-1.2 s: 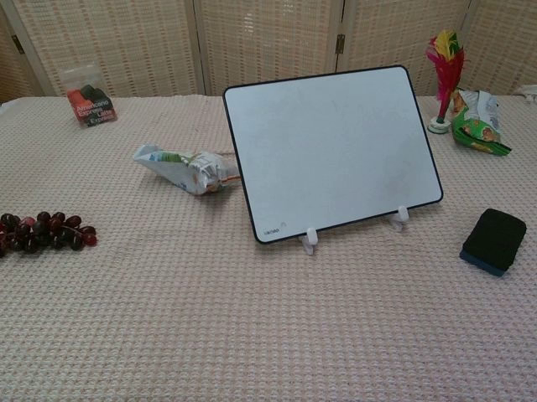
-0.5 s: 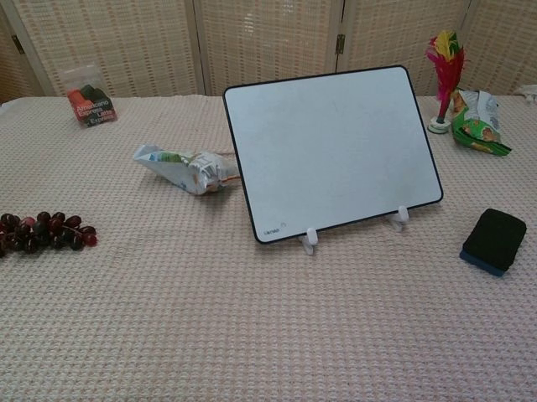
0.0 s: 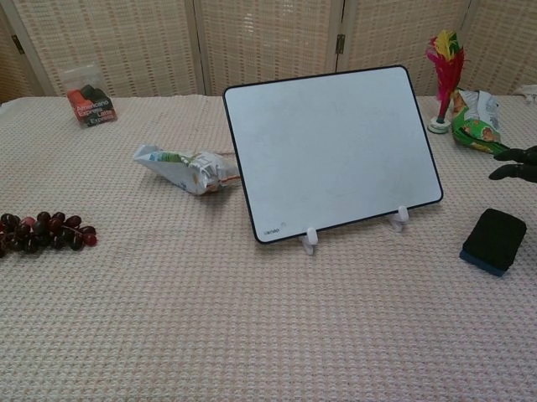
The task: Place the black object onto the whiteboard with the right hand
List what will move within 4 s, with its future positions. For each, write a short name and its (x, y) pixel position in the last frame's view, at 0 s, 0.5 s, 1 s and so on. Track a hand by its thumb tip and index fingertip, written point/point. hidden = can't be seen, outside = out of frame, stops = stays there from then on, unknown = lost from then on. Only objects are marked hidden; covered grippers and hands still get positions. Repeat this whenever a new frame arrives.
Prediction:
black and blue whiteboard eraser: (493, 241) (493, 241) (498, 242) (484, 204) (431, 146) (395, 129) (377, 122) stops
right robot hand: (535, 228)/(490, 177) (516, 250)/(459, 204) (517, 251)/(477, 222) (504, 214)/(467, 181) (447, 160)/(420, 123) (408, 147)/(385, 105) (397, 141)/(374, 85) (409, 139)/(386, 68) outside

